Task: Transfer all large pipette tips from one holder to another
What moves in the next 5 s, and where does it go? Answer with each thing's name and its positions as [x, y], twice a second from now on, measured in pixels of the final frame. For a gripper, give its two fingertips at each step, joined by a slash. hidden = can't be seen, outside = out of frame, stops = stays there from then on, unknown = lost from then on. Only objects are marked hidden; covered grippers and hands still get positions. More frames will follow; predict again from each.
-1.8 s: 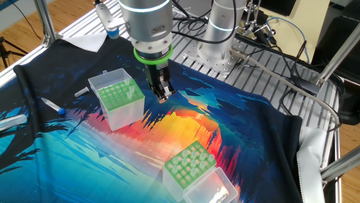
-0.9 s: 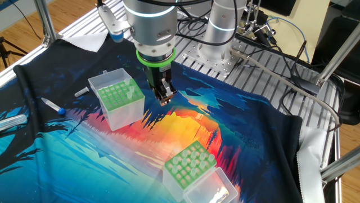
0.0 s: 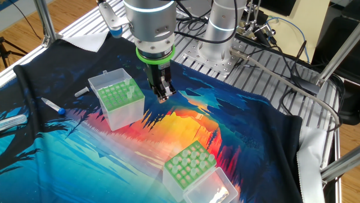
gripper: [162, 99]/[162, 99] [165, 117]/[165, 117] [169, 130]/[169, 130] [173, 142]/[170, 136] [174, 148]/[172, 142] [174, 147]/[171, 140] [174, 147]/[171, 141] [174, 147]/[171, 142] [176, 151]/[173, 145] [177, 157]/[173, 151] [178, 160]/[175, 154]

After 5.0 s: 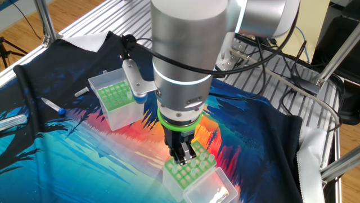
clear large pipette tip: [182, 169] [182, 169] [182, 169] [182, 169] [182, 169] [181, 168] [178, 163] [175, 149] [174, 139] [173, 130] [165, 126]
gripper: [178, 160]/[175, 154] [178, 162]/[175, 155] [179, 162]/[176, 156] [180, 161]/[177, 155] [179, 161]/[177, 157] [179, 158]/[177, 155] [179, 152]/[177, 149] [180, 139]/[178, 136] [179, 127]/[177, 124] [178, 119]/[176, 116] [175, 111]/[173, 109]

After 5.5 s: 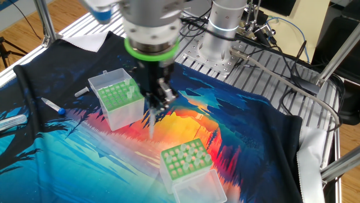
clear large pipette tip: [152, 125] [150, 125] [147, 125] [145, 126] [146, 127] [152, 155] [155, 168] [154, 167] [154, 167] [155, 171] [161, 189]
gripper: [156, 109]/[154, 107] [146, 110]/[143, 107] [147, 109]/[144, 107] [147, 109]/[144, 107] [147, 111]/[145, 109] [156, 149]/[154, 147] [157, 157]/[155, 154] [155, 156]/[153, 153] [156, 154]/[153, 152] [157, 158]/[154, 156] [170, 195]/[167, 192]

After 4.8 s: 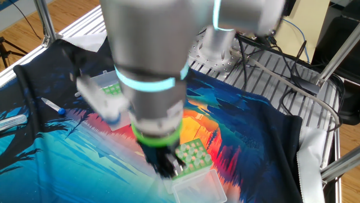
clear large pipette tip: [159, 182] [165, 200] [163, 200] [163, 200] [163, 200] [163, 201] [161, 200] [161, 201] [153, 187] [141, 162] [129, 137]
gripper: [165, 179]/[162, 176] [169, 194]/[166, 191] [166, 192]/[164, 189] [167, 190]/[164, 187] [167, 192]/[164, 189] [167, 191]/[165, 188] [166, 191]/[164, 188] [165, 192]/[163, 189] [153, 173]/[150, 170] [134, 136]/[131, 134] [123, 112]/[120, 110]

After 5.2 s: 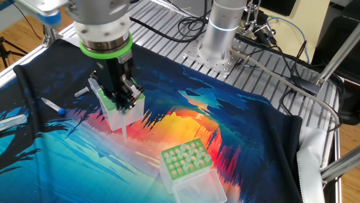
clear large pipette tip: [124, 127] [124, 127] [124, 127] [123, 127] [121, 121] [118, 105] [115, 79] [117, 67] [120, 69] [122, 71] [123, 72]
gripper: [123, 110]/[120, 108] [122, 111]/[119, 109] [122, 111]/[119, 109] [122, 110]/[120, 108] [121, 111]/[119, 109] [116, 90]/[114, 88] [114, 60]/[112, 58] [116, 48]/[113, 47] [120, 49]/[118, 47] [122, 53]/[120, 51] [122, 55]/[120, 54]

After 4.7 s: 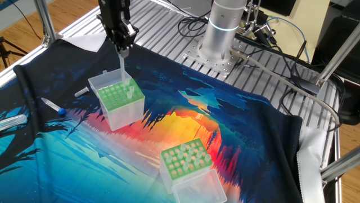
clear large pipette tip: [123, 71] [123, 73] [123, 76] [123, 80] [124, 83] [124, 84] [125, 91] [126, 98] stops
gripper: [122, 53]/[120, 52] [123, 56]/[120, 54] [123, 58]/[121, 57] [123, 62]/[121, 60] [123, 66]/[121, 65] [124, 67]/[122, 66] [125, 68]/[121, 65] [130, 67]/[130, 67] [145, 62]/[145, 62] [159, 64]/[159, 64] [166, 74]/[166, 74]

